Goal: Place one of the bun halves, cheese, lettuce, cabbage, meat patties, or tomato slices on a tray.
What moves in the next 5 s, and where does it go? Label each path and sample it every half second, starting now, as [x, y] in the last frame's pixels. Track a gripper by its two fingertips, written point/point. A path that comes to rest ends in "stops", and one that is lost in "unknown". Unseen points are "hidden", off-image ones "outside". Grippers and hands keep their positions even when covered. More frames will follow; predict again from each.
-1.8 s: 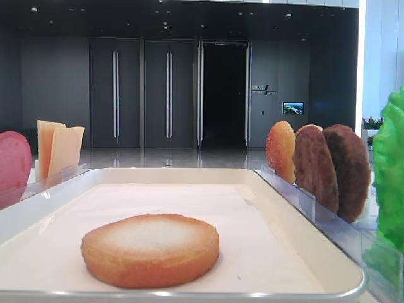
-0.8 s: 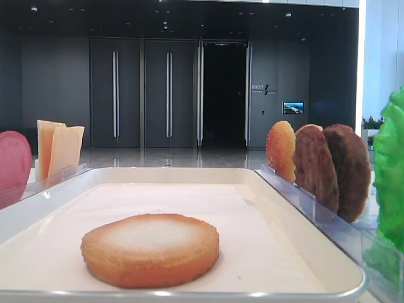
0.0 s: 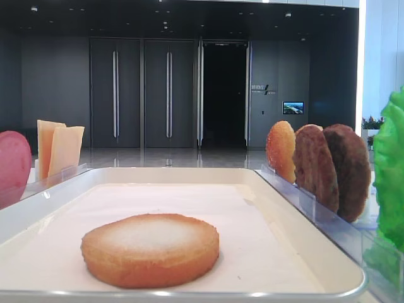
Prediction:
green lettuce leaf: [394, 172] [394, 172] [394, 172] [394, 172] [394, 172] [394, 172] [393, 165] [393, 162] [323, 120] [251, 76] [179, 32]
robot's right gripper: outside outside [396, 44]/outside [394, 68]/outside [393, 84]/outside outside outside outside outside outside outside

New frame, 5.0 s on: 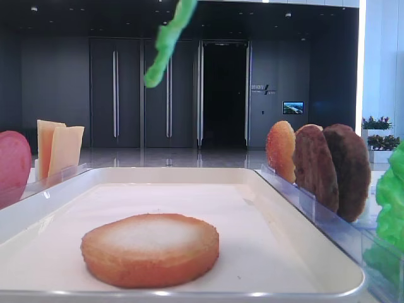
green lettuce leaf: [174, 28] [82, 56] [48, 88] [93, 118] [102, 142] [97, 152] [99, 167] [101, 183] [102, 190] [114, 187] [122, 189]
robot's right gripper: outside outside outside [142, 71]/[144, 76] [136, 72]/[138, 76] [120, 81]/[123, 86] [127, 95]/[130, 99] [125, 112]/[128, 117] [126, 116]/[129, 121] [141, 114]/[144, 119] [154, 120]/[156, 124]

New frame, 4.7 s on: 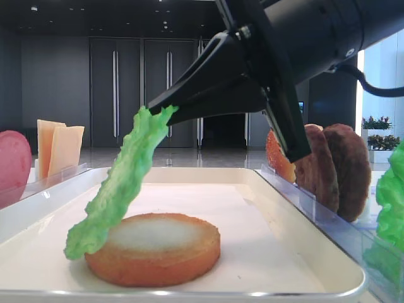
green lettuce leaf: [121, 184] [123, 192] [125, 197] [136, 191] [139, 195] [149, 208] [155, 220] [156, 224] [156, 228] stops
robot's right gripper: [151, 116]/[154, 120] [157, 127]/[160, 130] [158, 128]/[160, 132] [171, 125]/[173, 129] [177, 135]/[180, 138] [169, 124]/[193, 157] [159, 112]/[207, 176] [203, 72]/[254, 123] [262, 32]/[316, 78] outside/[397, 14] outside

